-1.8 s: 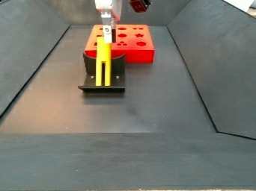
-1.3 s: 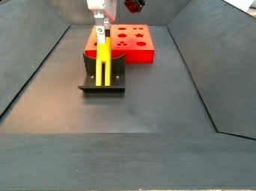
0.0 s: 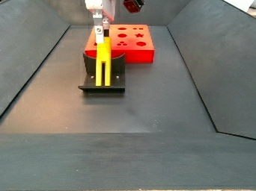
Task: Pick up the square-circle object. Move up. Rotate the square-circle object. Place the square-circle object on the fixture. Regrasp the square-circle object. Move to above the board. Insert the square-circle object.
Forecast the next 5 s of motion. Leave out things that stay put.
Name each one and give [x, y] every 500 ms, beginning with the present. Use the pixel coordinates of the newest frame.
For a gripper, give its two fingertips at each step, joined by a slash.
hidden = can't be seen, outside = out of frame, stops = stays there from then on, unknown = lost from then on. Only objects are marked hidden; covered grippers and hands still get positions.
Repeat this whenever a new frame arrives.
yellow two-pronged square-circle peg: [104, 59] [104, 59] [104, 59] [104, 59] [104, 59] [104, 59] [110, 49] [135, 35] [161, 20] stops
gripper: [106, 43]/[101, 43] [106, 43]/[101, 43] [106, 43]/[101, 43] [106, 43]/[101, 43] [106, 43]/[101, 43] [106, 43]/[101, 43] [110, 37]/[109, 36] [132, 18]/[133, 15] [161, 1]/outside outside outside/[163, 0]

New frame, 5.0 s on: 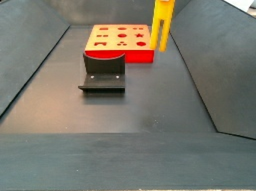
yellow two-pronged square-circle peg: [162, 19] [163, 20] [164, 20] [164, 20] [163, 28] [161, 42] [159, 52] [158, 55] stops
gripper: outside/[163, 0] outside/[161, 0] outside/[160, 0] outside [175, 4]/[159, 4] [170, 30]/[155, 30] [167, 44]/[153, 44] [167, 44]/[153, 44] [174, 44]/[144, 44] [179, 23]/[146, 22] [181, 17]/[148, 18]

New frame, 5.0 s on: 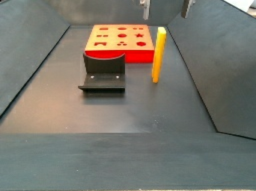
gripper: [181, 17]/[148, 18] [177, 15]/[151, 20] [173, 14]/[156, 22] [167, 12]/[163, 23] [161, 12]/[169, 24] [156, 12]/[175, 23] [152, 13]/[180, 23] [149, 14]/[182, 21] [148, 16]/[183, 19] [149, 21]/[183, 21] [146, 42]/[177, 42]

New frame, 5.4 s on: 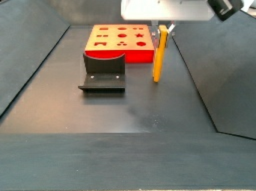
yellow two-pronged square-circle peg: [160, 53] [166, 35] [171, 17] [172, 5] [161, 2] hidden hidden hidden hidden hidden hidden
gripper: [154, 46]/[168, 46] [160, 25]/[175, 25] outside outside outside outside outside outside outside outside outside

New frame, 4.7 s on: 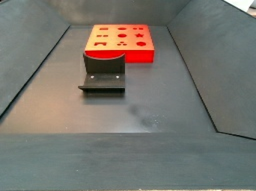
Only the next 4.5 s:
yellow two-pronged square-circle peg: hidden hidden [138, 3] [136, 6] [137, 7] [138, 9] [139, 11] [139, 16] [139, 19] [138, 22]
gripper: outside outside outside outside outside outside outside/[139, 1] [138, 5]/[139, 8] [136, 12]/[137, 15] [137, 13]/[137, 16]

